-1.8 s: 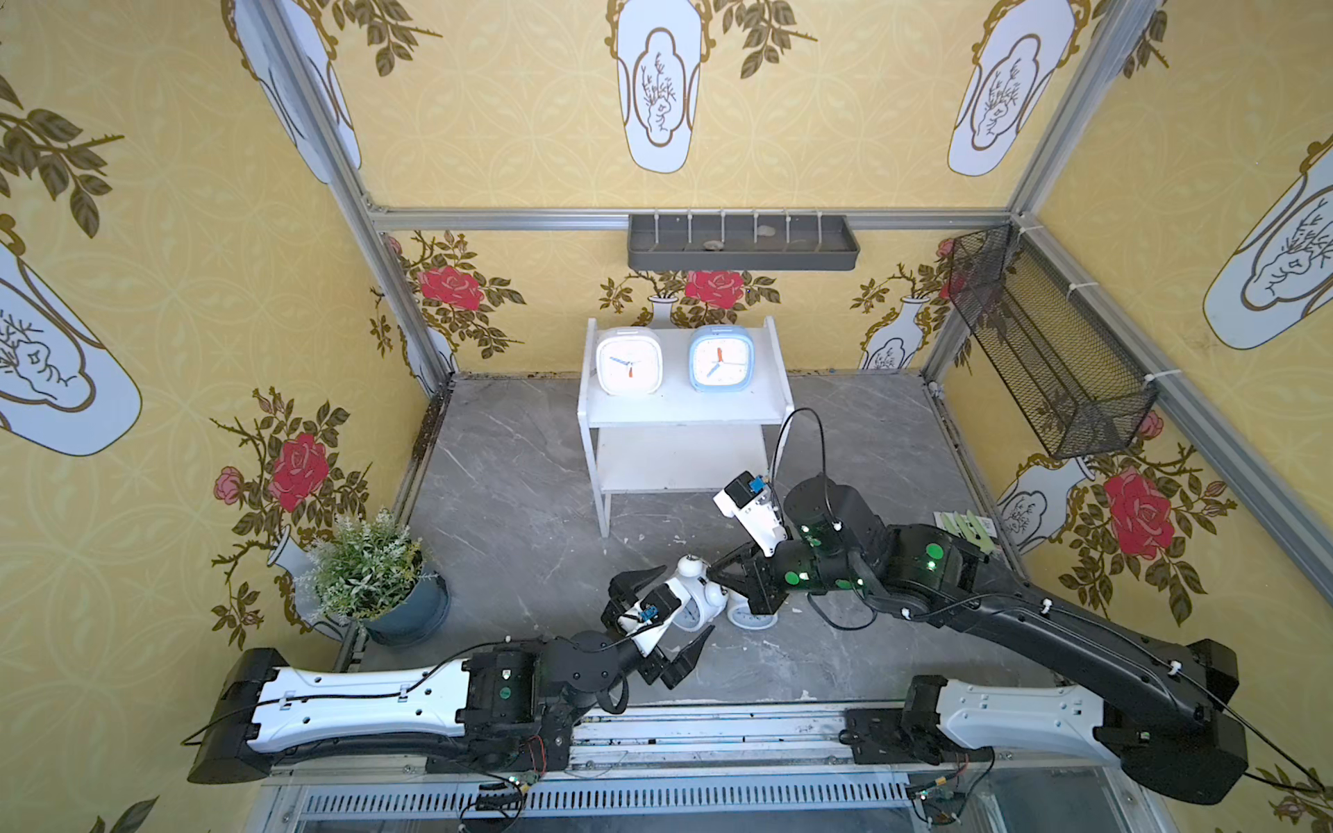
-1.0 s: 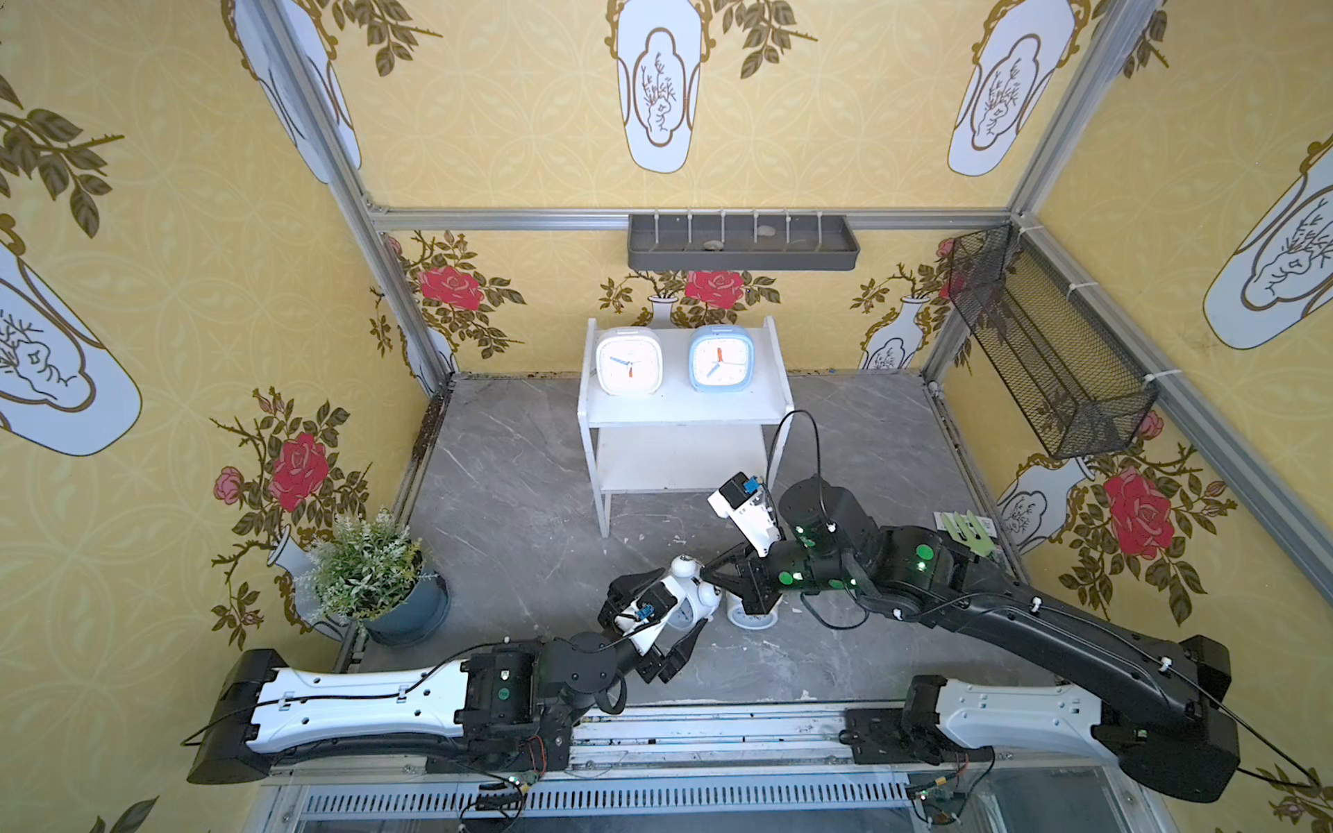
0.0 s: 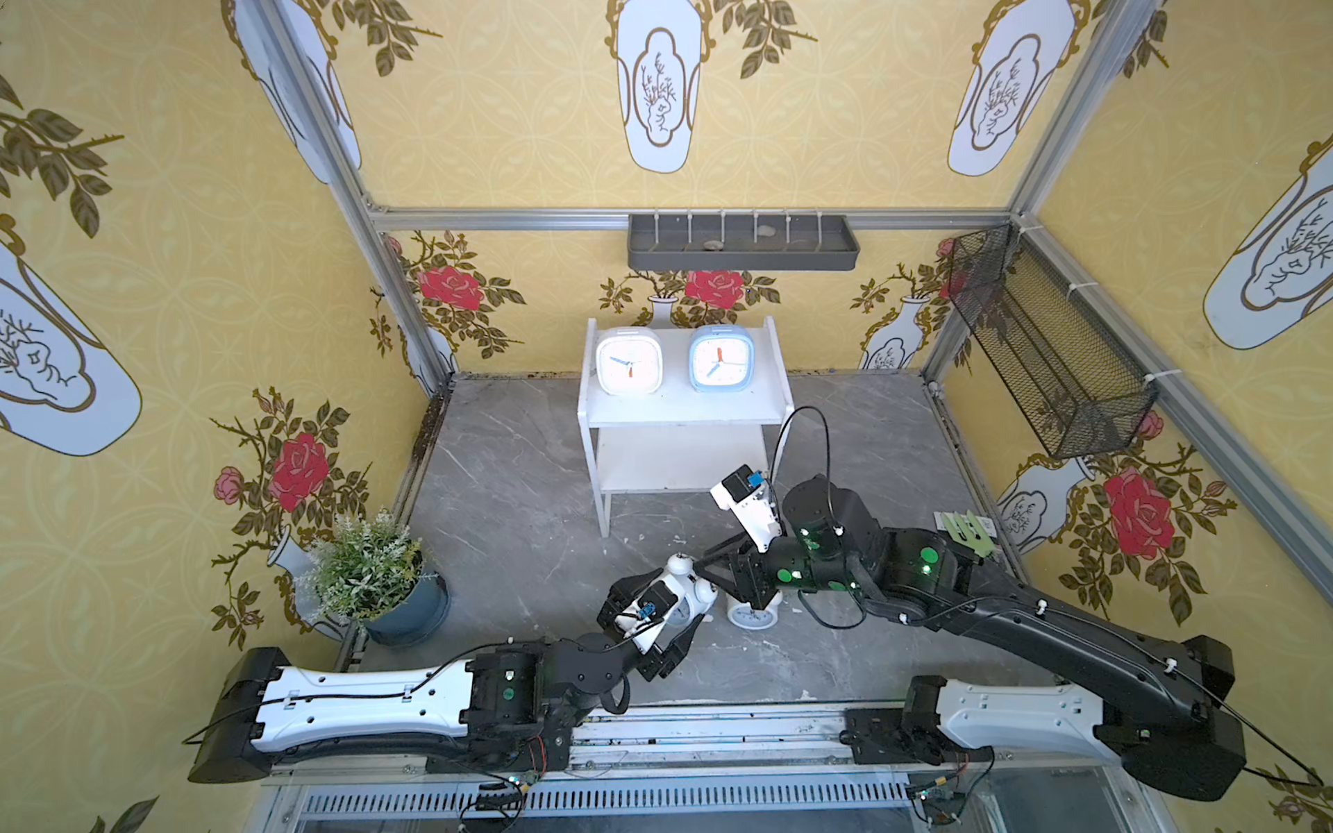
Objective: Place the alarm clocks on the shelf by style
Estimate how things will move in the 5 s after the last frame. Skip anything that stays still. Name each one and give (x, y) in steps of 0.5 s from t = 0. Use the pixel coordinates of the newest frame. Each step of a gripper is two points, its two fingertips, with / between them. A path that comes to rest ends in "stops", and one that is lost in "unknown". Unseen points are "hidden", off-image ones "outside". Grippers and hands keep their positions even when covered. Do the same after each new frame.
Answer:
white twin-bell alarm clock: (683, 591) (655, 554) (646, 512) (657, 476) (655, 464) (651, 459) stops
robot's left gripper: (664, 573)/(701, 614) (618, 541)/(666, 557) (630, 507)/(677, 518) (639, 476)/(686, 485) (638, 465)/(684, 471) (630, 454)/(675, 458) (626, 456)/(671, 459) (623, 454)/(667, 456) (624, 453)/(668, 454) (619, 456)/(672, 460) (611, 460)/(668, 464)
robot's right gripper: (696, 567)/(707, 557) (742, 531)/(758, 522) (747, 531)/(761, 522) (766, 532)/(779, 524) (768, 538)/(780, 530) (775, 545)/(786, 537) (776, 550)/(787, 542) (776, 553)/(786, 545) (790, 554)/(800, 545) stops

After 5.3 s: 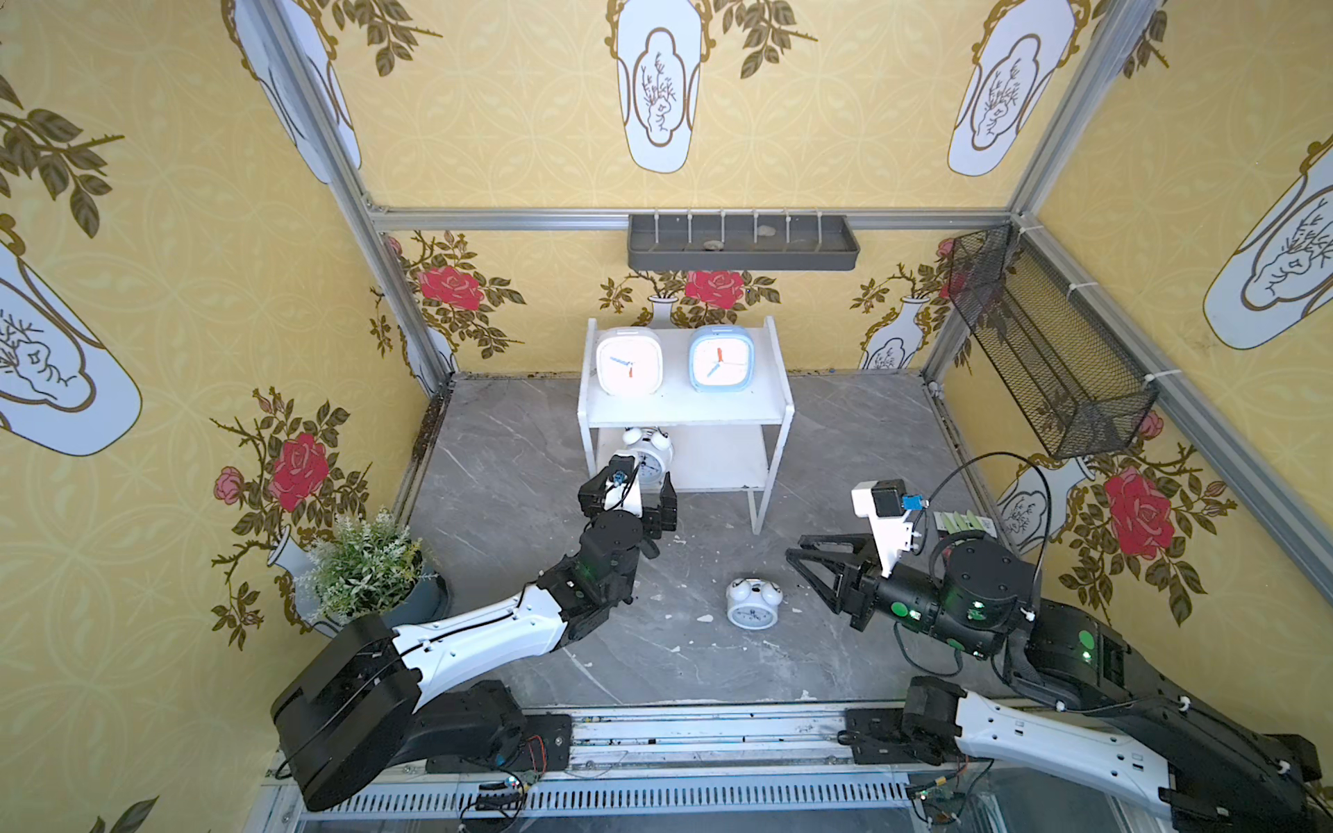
robot's left gripper: (609, 469)/(667, 474) (629, 486)/(651, 490) (651, 473)/(670, 479) (653, 464)/(672, 470) (642, 481)/(686, 498) (564, 529)/(621, 531) (533, 562)/(593, 554) (537, 566)/(595, 558) (543, 564)/(601, 557) (547, 562)/(604, 555) (555, 559)/(613, 555)
robot's right gripper: (786, 554)/(798, 542) (783, 557)/(795, 546) (782, 557)/(793, 546) (784, 557)/(795, 547) (758, 566)/(783, 551) (744, 596)/(779, 583) (731, 589)/(763, 574) (736, 596)/(763, 581) (745, 594)/(758, 587) (749, 596)/(765, 589) (757, 600)/(769, 595)

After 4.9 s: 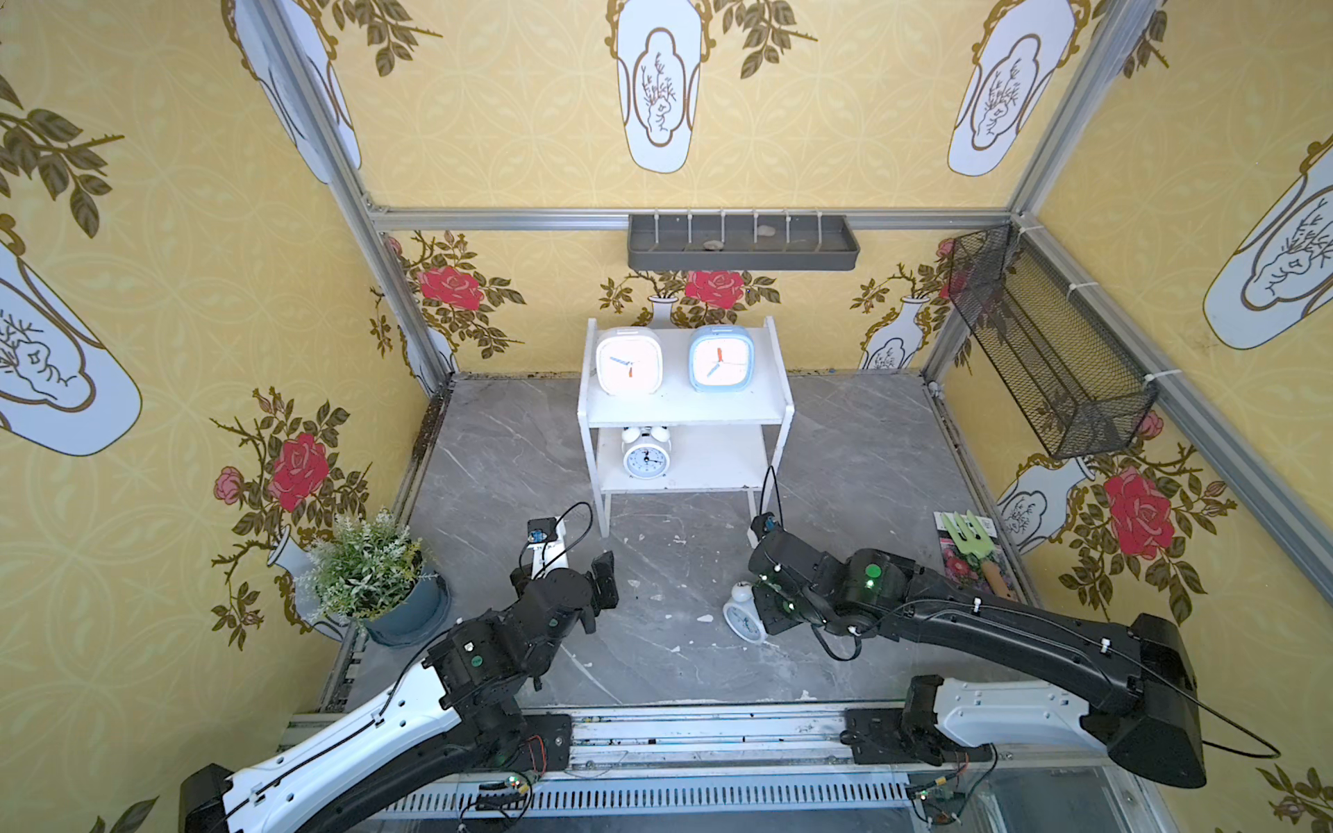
white twin-bell alarm clock: (750, 612) (750, 611) (749, 605) (746, 592) (723, 587) (700, 593) (698, 583) (704, 573) (710, 565) (712, 582) (711, 599)
robot's left gripper: (554, 560)/(611, 555) (560, 557)/(617, 552) (564, 554)/(621, 549) (572, 552)/(627, 547) (591, 546)/(646, 545) (628, 546)/(675, 567) (646, 538)/(686, 568) (651, 541)/(691, 576) (647, 545)/(695, 585) (646, 525)/(678, 547) (628, 549)/(658, 564)
robot's right gripper: (756, 599)/(769, 594) (759, 602)/(766, 599) (762, 598)/(763, 598) (761, 585)/(763, 584) (743, 571)/(744, 570) (722, 582)/(723, 582) (717, 572)/(718, 571) (724, 564)/(725, 563) (733, 546)/(734, 546) (725, 574)/(726, 574) (718, 586)/(719, 585)

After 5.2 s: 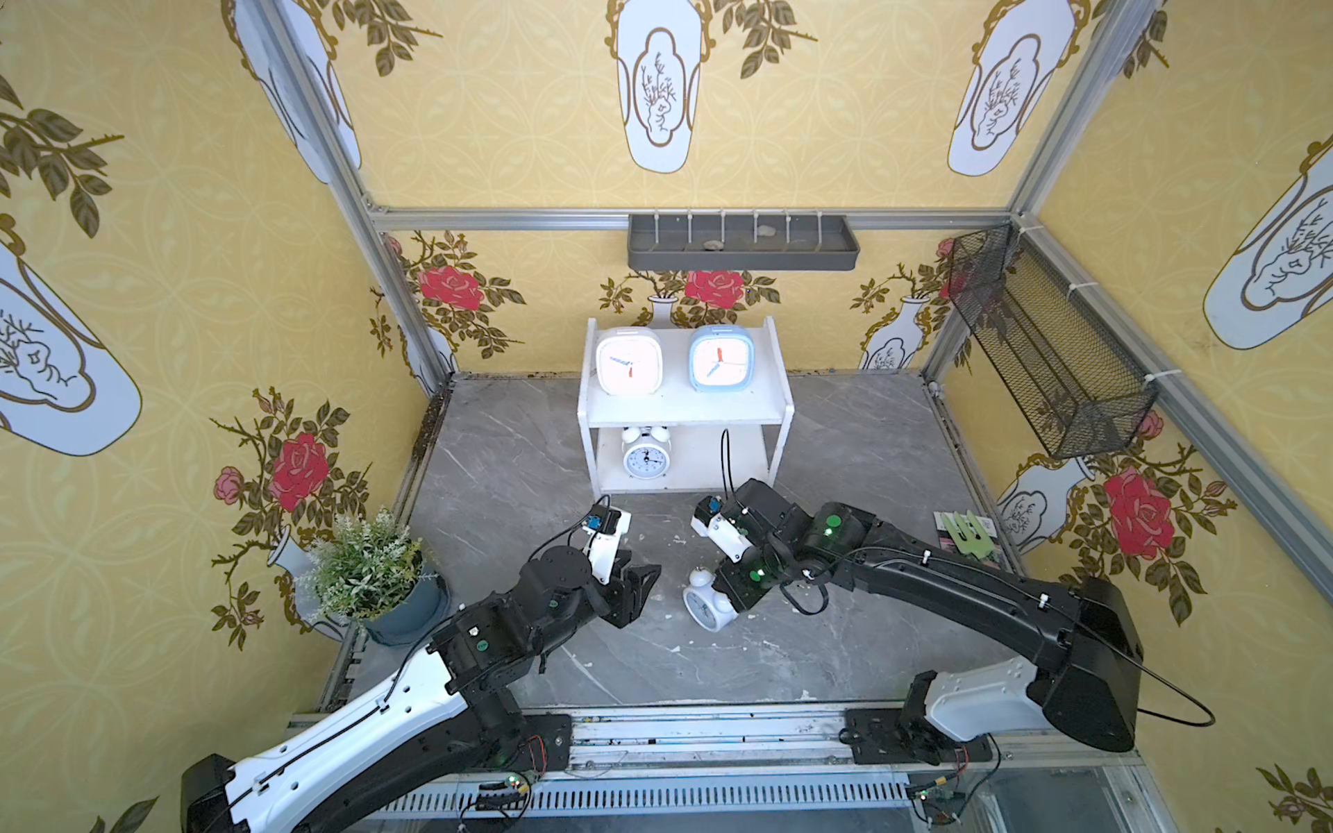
white twin-bell alarm clock: (710, 600) (706, 593) (700, 560) (706, 548) (706, 555) (704, 560) stops
robot's left gripper: (631, 554)/(660, 569) (642, 556)/(674, 571) (640, 538)/(685, 578) (662, 536)/(715, 585) (673, 540)/(723, 596) stops
robot's right gripper: (716, 586)/(717, 585) (713, 585)/(713, 584) (713, 548)/(714, 547) (729, 538)/(730, 538) (724, 538)/(725, 538) (724, 544)/(724, 543) (720, 546)/(720, 546) stops

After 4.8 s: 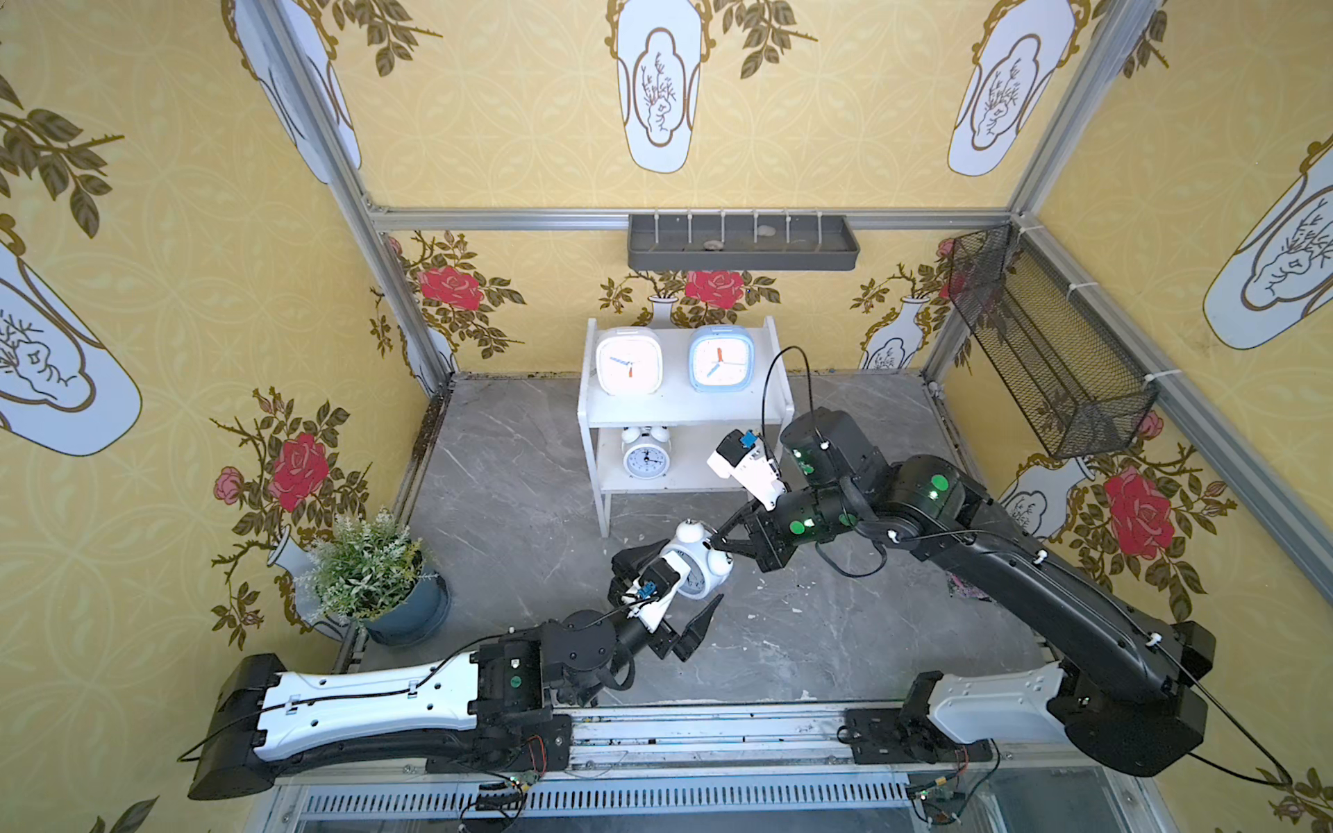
white twin-bell alarm clock: (698, 560) (696, 564) (696, 565) (696, 566) (696, 566) (696, 567) (696, 570) (690, 559) (689, 551) (686, 543) (684, 532)
robot's left gripper: (671, 543)/(721, 596) (674, 544)/(721, 594) (674, 544)/(721, 594) (674, 545)/(721, 596) (674, 547)/(718, 593) (674, 549)/(717, 594) (674, 550)/(716, 595) (663, 542)/(708, 581) (660, 543)/(707, 576) (664, 532)/(713, 561) (661, 529)/(711, 553)
robot's right gripper: (713, 543)/(714, 542) (712, 546)/(713, 546) (713, 548)/(713, 547) (712, 548)/(713, 547) (712, 548)/(713, 548) (712, 549)/(712, 549) (707, 548)/(713, 541) (730, 527)/(744, 514) (813, 519)/(843, 519) (826, 542)/(884, 562) (841, 512)/(886, 535)

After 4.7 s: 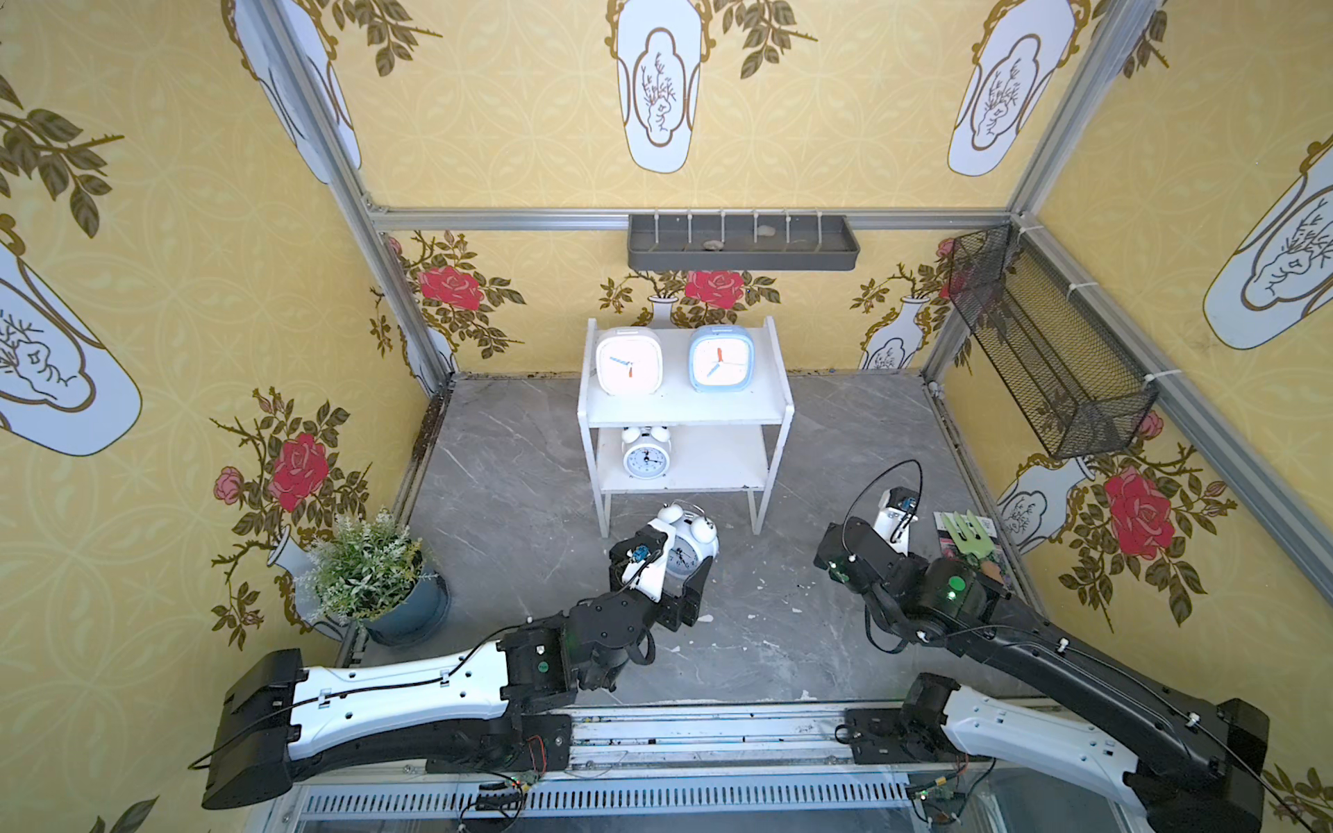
white twin-bell alarm clock: (683, 539) (687, 525) (707, 497) (723, 472) (725, 464) stops
robot's left gripper: (660, 531)/(709, 557) (660, 517)/(711, 538) (687, 488)/(737, 506) (701, 469)/(751, 483) (695, 460)/(746, 470) (700, 459)/(750, 471) (701, 449)/(751, 461) stops
robot's right gripper: (830, 532)/(888, 554) (869, 499)/(901, 524) (861, 497)/(889, 519) stops

